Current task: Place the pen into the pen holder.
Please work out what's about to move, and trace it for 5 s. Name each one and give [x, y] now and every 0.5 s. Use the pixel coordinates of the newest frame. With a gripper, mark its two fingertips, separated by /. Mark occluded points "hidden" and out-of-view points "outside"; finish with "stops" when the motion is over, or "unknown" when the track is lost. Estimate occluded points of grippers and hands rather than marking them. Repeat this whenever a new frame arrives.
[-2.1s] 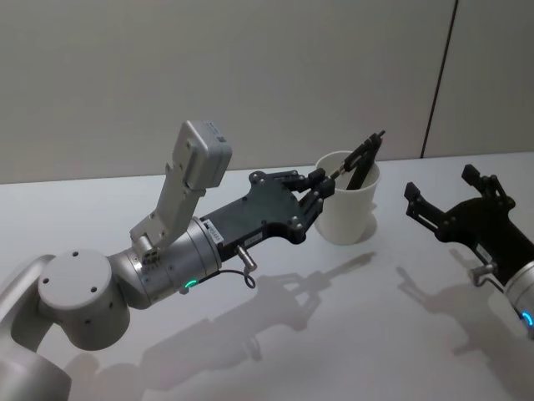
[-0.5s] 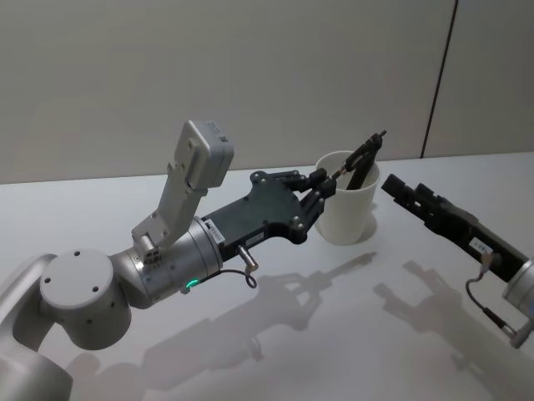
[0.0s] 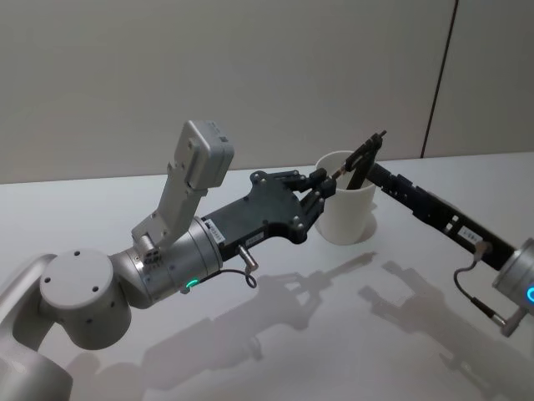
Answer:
black pen: [344, 169] [344, 169] [344, 169] [344, 169] [344, 169] [344, 169] [344, 169] [343, 169] [359, 155] [378, 137] [398, 119]
robot's left gripper: [325, 178]/[331, 184] [325, 178]/[331, 184] [325, 178]/[331, 184] [325, 178]/[331, 184] [325, 178]/[331, 184] [325, 178]/[331, 184] [325, 178]/[331, 184] [321, 169]/[341, 190] [312, 160]/[350, 201] stops
robot's right gripper: [373, 169]/[397, 178] [360, 158]/[383, 168] [343, 150]/[366, 162] [331, 144]/[354, 156] [327, 142]/[347, 152] [333, 145]/[341, 149] [336, 146]/[340, 148] [336, 147]/[340, 149] [337, 146]/[341, 148] [355, 128]/[359, 129] [386, 100]/[392, 100]

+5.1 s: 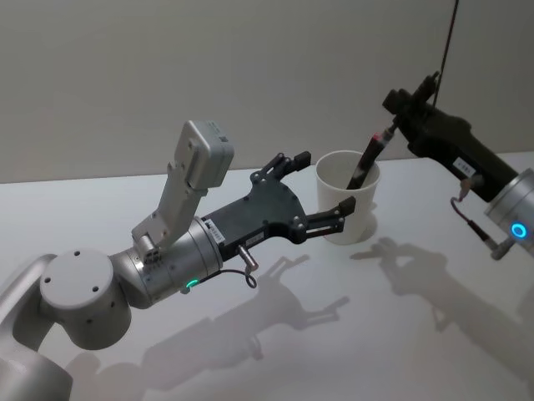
black pen: [402, 115] [407, 109] [387, 116] [366, 129] [350, 167] [342, 194] [344, 206] stops
robot's left gripper: [310, 159]/[351, 203] [310, 159]/[351, 203] [310, 159]/[351, 203] [310, 159]/[351, 203] [310, 159]/[351, 203] [310, 159]/[351, 203] [310, 159]/[351, 203] [310, 159]/[351, 203] [310, 159]/[351, 203] [304, 157]/[346, 199] [275, 150]/[322, 186]
robot's right gripper: [392, 94]/[398, 93] [399, 83]/[406, 80] [380, 87]/[388, 83] [354, 104]/[361, 100] [338, 123]/[345, 119] [322, 134]/[347, 120] [316, 134]/[358, 111] [336, 116]/[380, 95] [371, 116]/[418, 98] [388, 120]/[437, 104] [397, 155]/[450, 138]

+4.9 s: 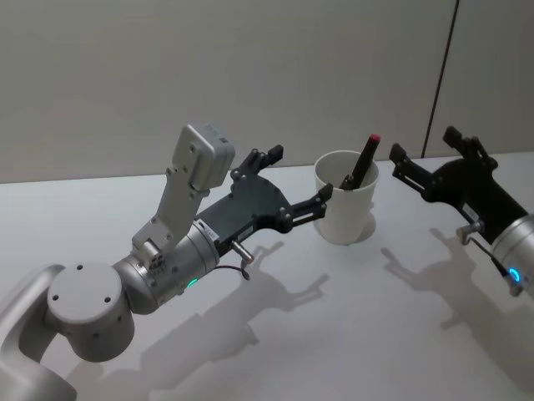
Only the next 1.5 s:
robot's left gripper: [281, 152]/[328, 189] [250, 145]/[300, 177] [223, 141]/[277, 169] [222, 141]/[275, 168]
robot's right gripper: [395, 147]/[447, 130] [409, 181]/[465, 163] [411, 185]/[468, 167] [410, 185]/[467, 168]

